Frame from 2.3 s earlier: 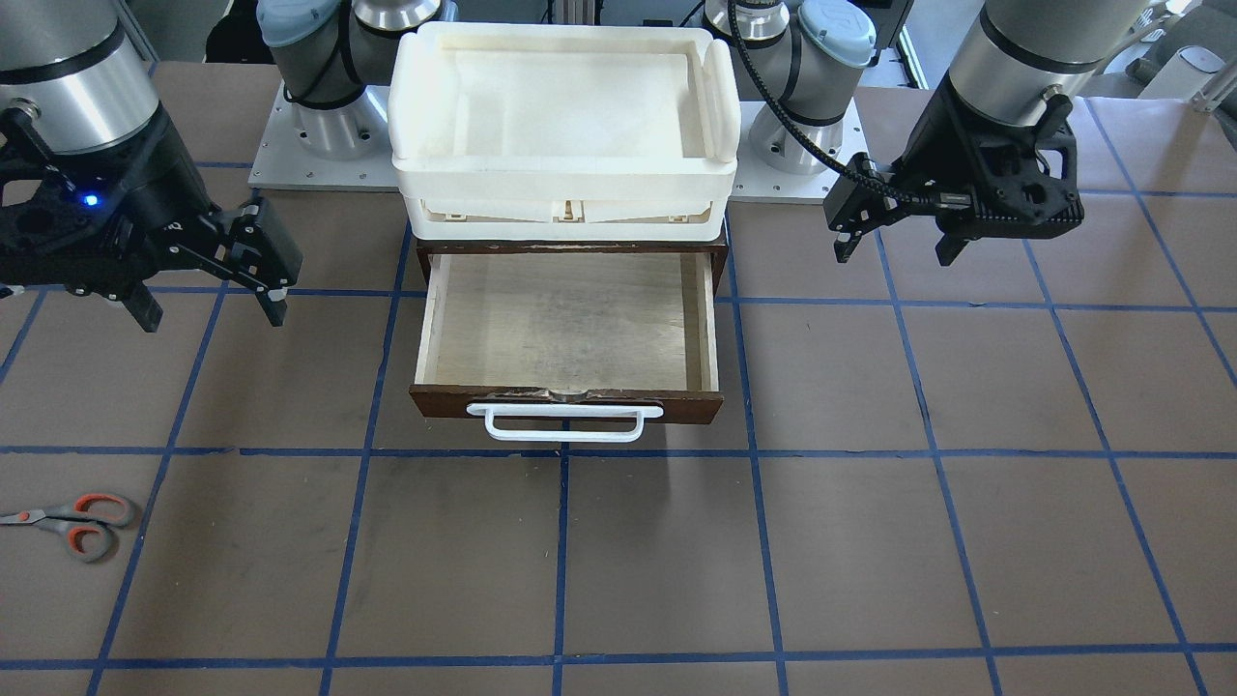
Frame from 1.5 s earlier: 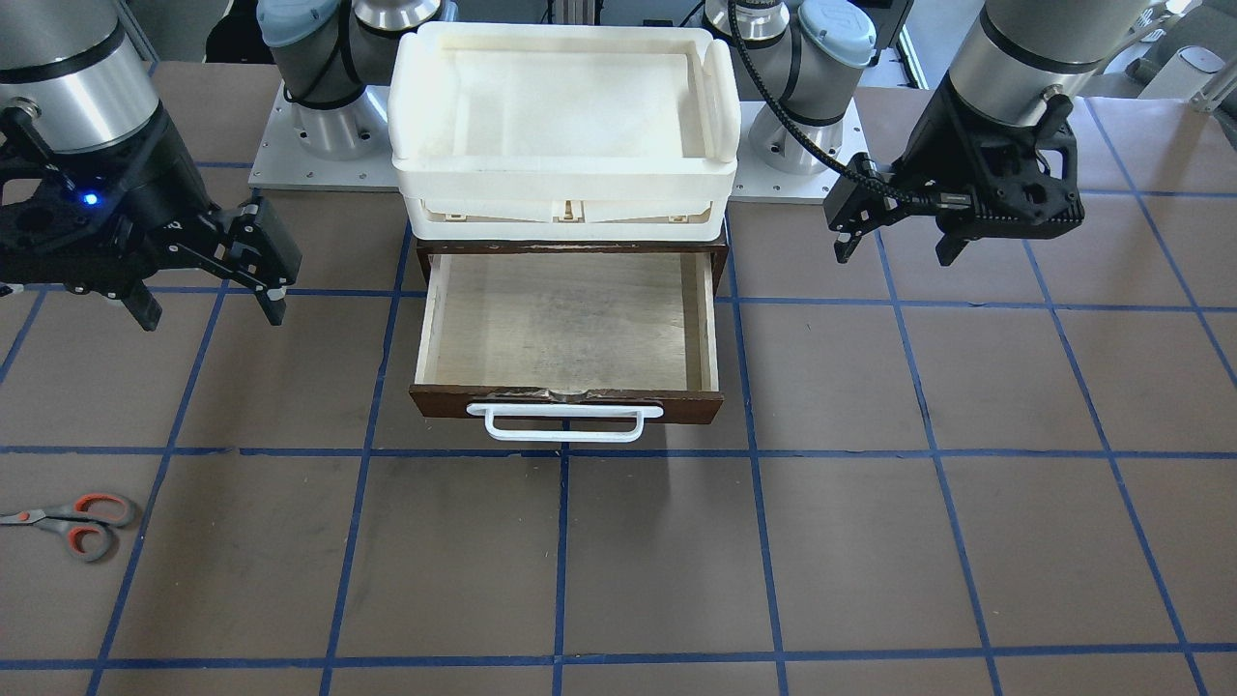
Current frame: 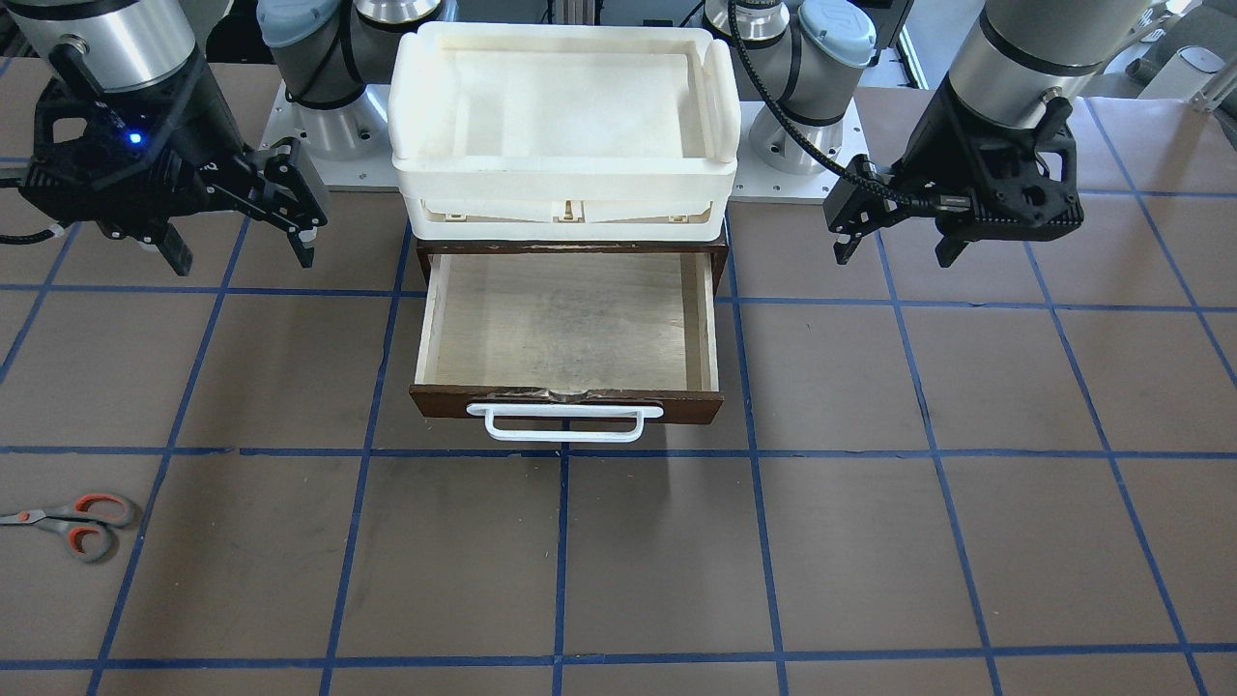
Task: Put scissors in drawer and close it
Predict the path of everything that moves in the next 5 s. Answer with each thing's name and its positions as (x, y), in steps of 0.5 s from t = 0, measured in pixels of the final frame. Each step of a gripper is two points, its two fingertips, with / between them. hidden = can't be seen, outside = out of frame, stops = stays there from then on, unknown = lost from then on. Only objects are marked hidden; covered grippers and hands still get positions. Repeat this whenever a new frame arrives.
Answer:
left gripper: (184, 273)/(307, 265) (177, 271)/(302, 259) (170, 268)/(298, 252) (162, 275)/(289, 252) (150, 307)/(269, 272) (138, 340)/(249, 291) (89, 424)/(181, 363) (41, 504)/(116, 435) (16, 549)/(81, 475) (31, 550)/(81, 477) (37, 544)/(73, 485)

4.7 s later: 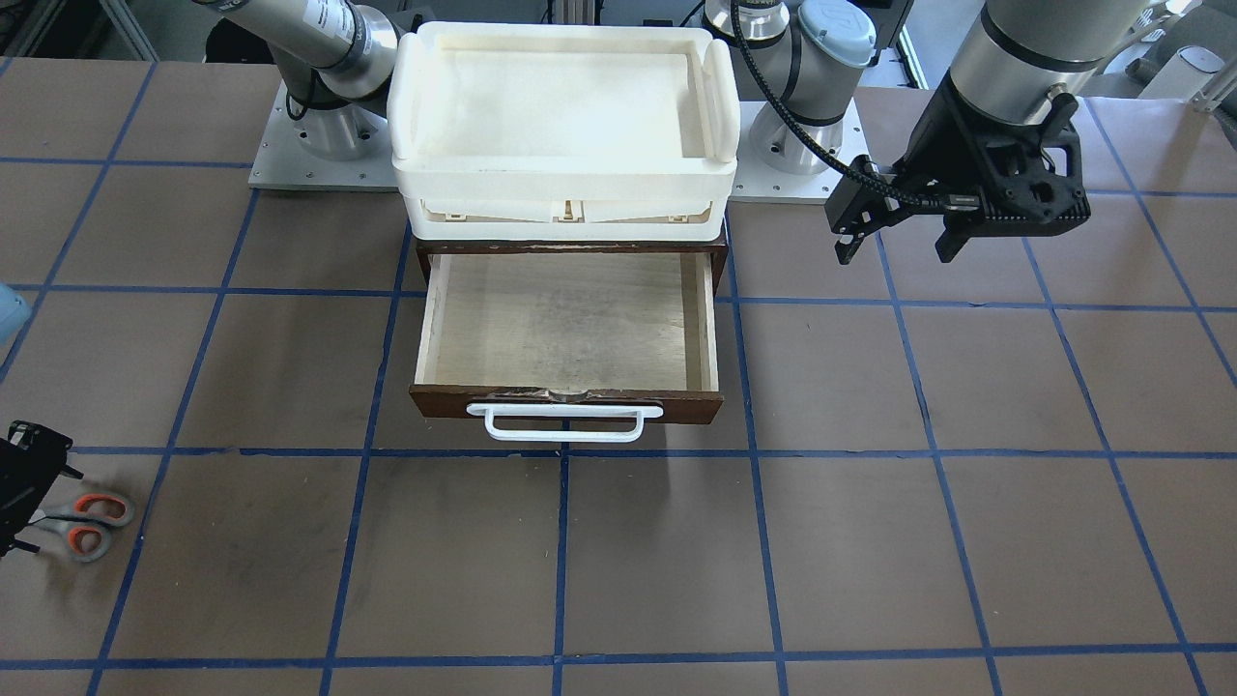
orange and grey scissors: (46, 524) (47, 523) (50, 519) (67, 480) (84, 441) (151, 401) (329, 360) (507, 319) (554, 315) (571, 320) (588, 326)
left gripper: (37, 551)/(81, 478) (38, 540)/(68, 490) (39, 527)/(57, 498) (51, 489)/(66, 463) (62, 450)/(75, 427) (125, 413)/(136, 391) (306, 378)/(315, 356) (487, 343)/(494, 321) (539, 340)/(544, 318) (563, 344)/(566, 322) (581, 348)/(584, 325)

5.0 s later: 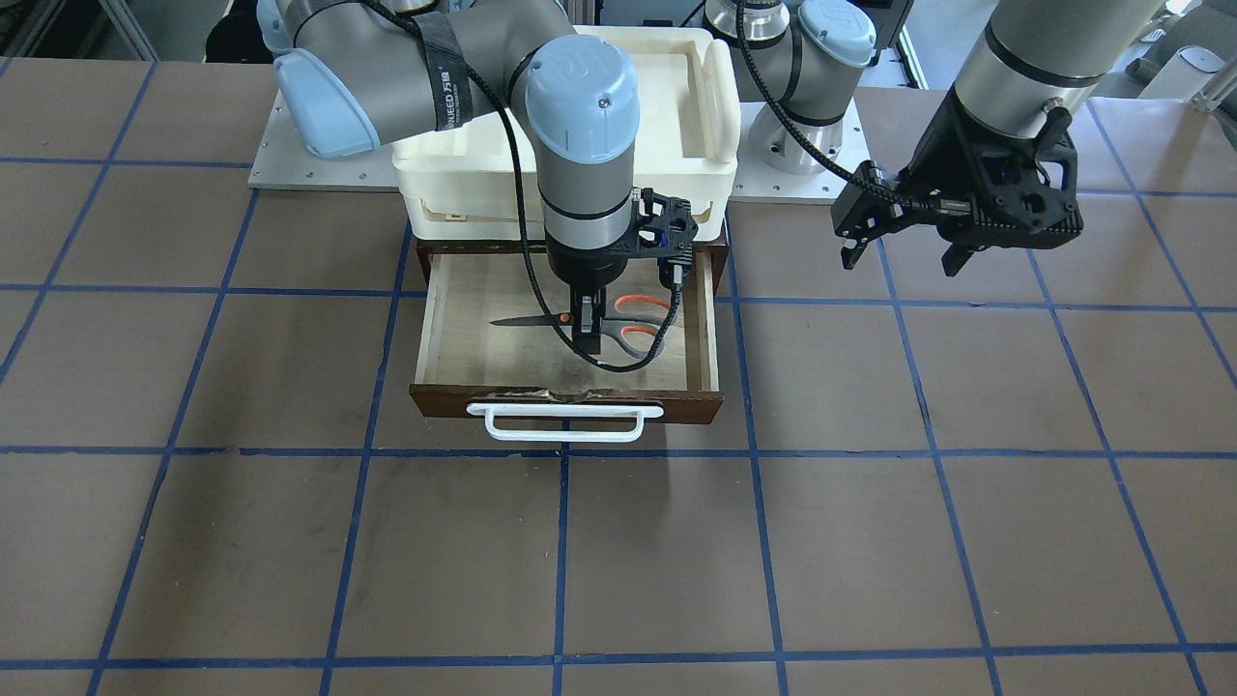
orange and grey scissors: (588, 325) (588, 341) (588, 356) stops
left gripper: (586, 348)/(588, 325) (512, 350)/(518, 324) (437, 349)/(449, 320) (360, 300)/(407, 281) (282, 252)/(364, 243) (207, 205)/(323, 205) stops
right gripper: (847, 269)/(949, 275) (847, 269)/(949, 275) (847, 269)/(949, 274) (847, 268)/(949, 274) (847, 267)/(949, 273) (847, 267)/(949, 273) (847, 267)/(949, 273) (847, 268)/(949, 274) (847, 269)/(949, 274) (830, 327)/(934, 333) (809, 385)/(914, 391)

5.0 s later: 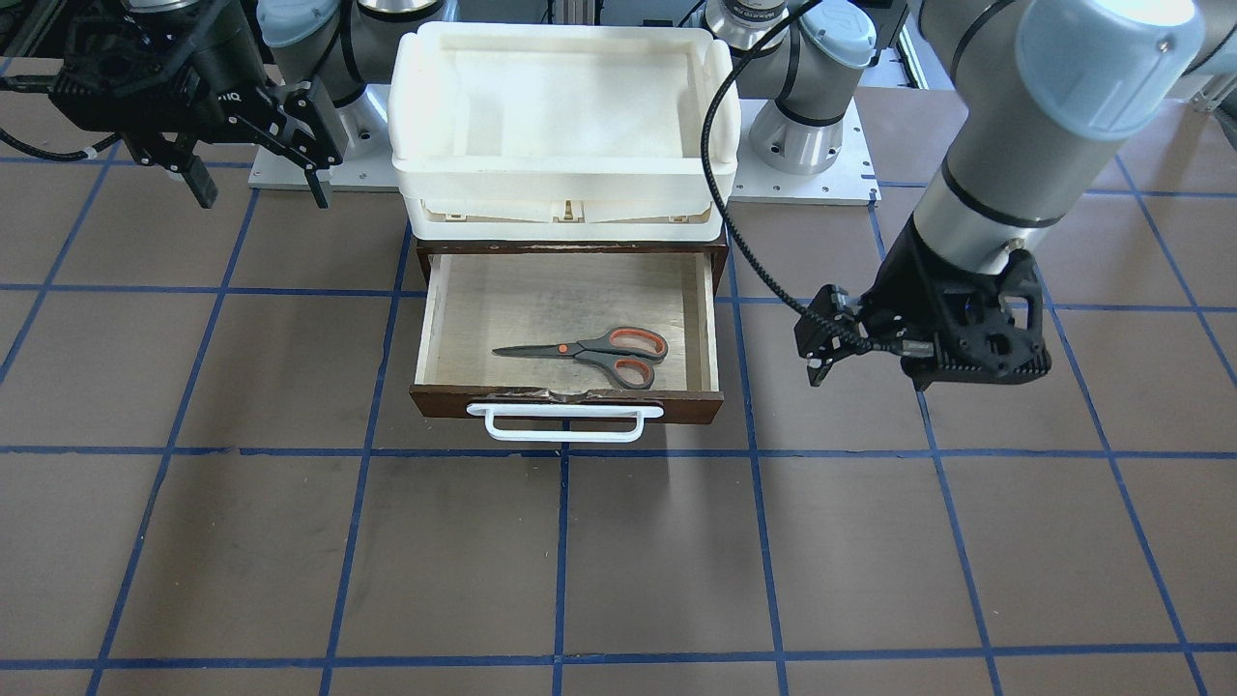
orange and grey scissors: (588, 356) (588, 356) (588, 356) (588, 356) (588, 356) (588, 356) (587, 352) (586, 344) (587, 332) (589, 321) (591, 309)
wooden drawer with white handle: (566, 340) (566, 340) (566, 340) (566, 340) (566, 340) (566, 340) (566, 336) (566, 328) (568, 320) (570, 311) (572, 303)
right gripper: (814, 383)/(920, 389) (728, 427)/(805, 432) (643, 471)/(691, 475) (577, 497)/(603, 501) (575, 465)/(601, 470) (573, 441)/(598, 446) (569, 431)/(594, 437) (567, 418)/(592, 424) (571, 399)/(596, 404) (578, 379)/(602, 383) (584, 359)/(607, 363)

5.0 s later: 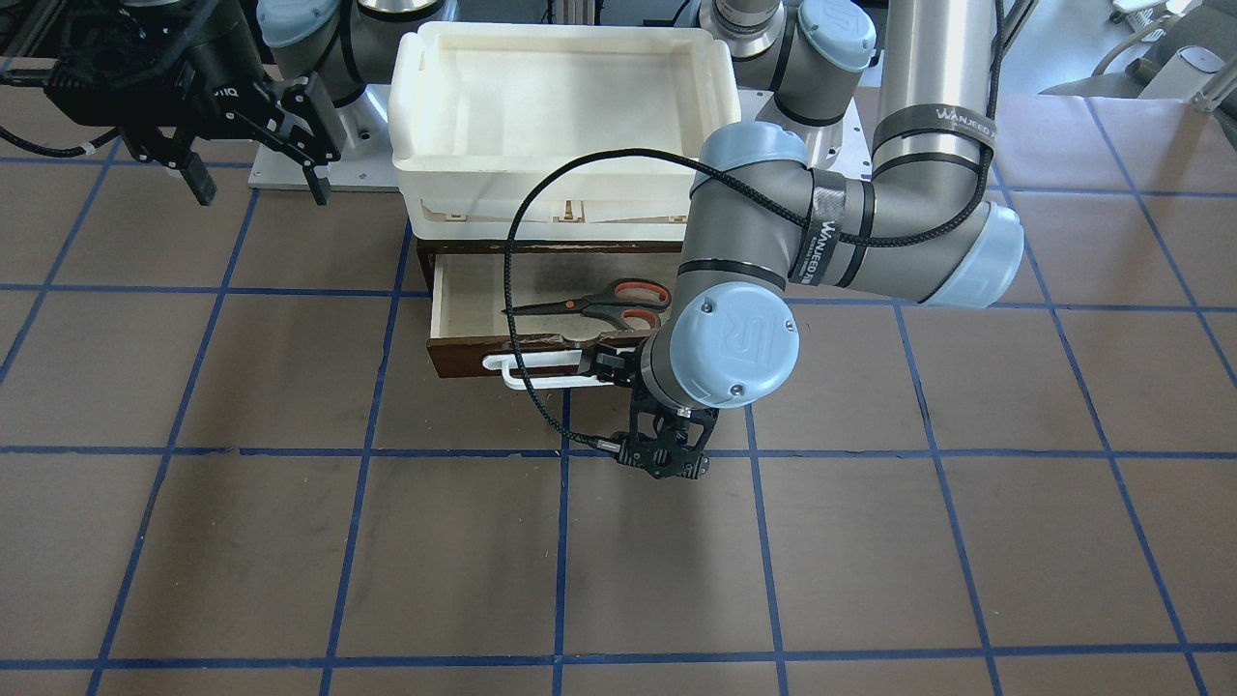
wooden drawer with white handle: (572, 304) (572, 300) (572, 288) (572, 276) (572, 265) (572, 261) stops
right gripper: (584, 360)/(607, 363) (587, 347)/(610, 351) (591, 330)/(615, 334) (596, 309)/(619, 313) (600, 286)/(624, 289) (598, 279)/(621, 283) (599, 276)/(622, 280) (601, 273)/(624, 277) (605, 271)/(628, 275) (612, 274)/(635, 278) (619, 277)/(642, 281)

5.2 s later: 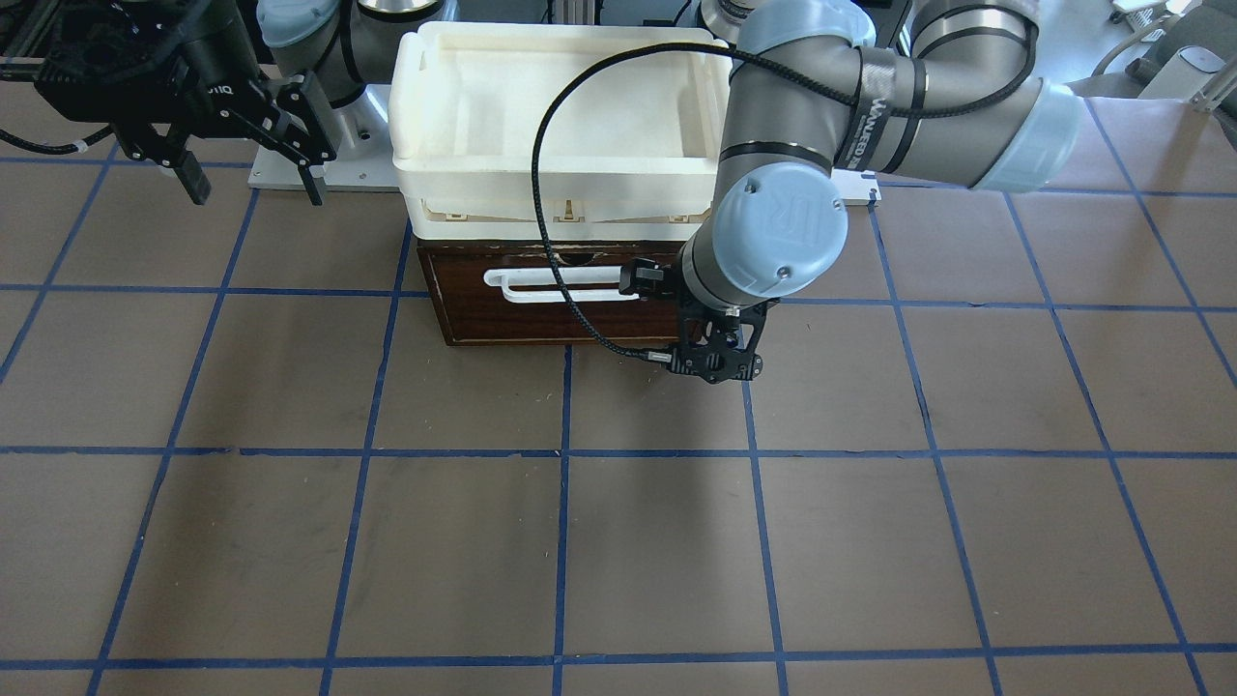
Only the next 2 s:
right gripper: (622, 278)/(646, 282) (734, 288)/(802, 289) (808, 289)/(905, 289) (808, 276)/(906, 275) (808, 269)/(906, 267)

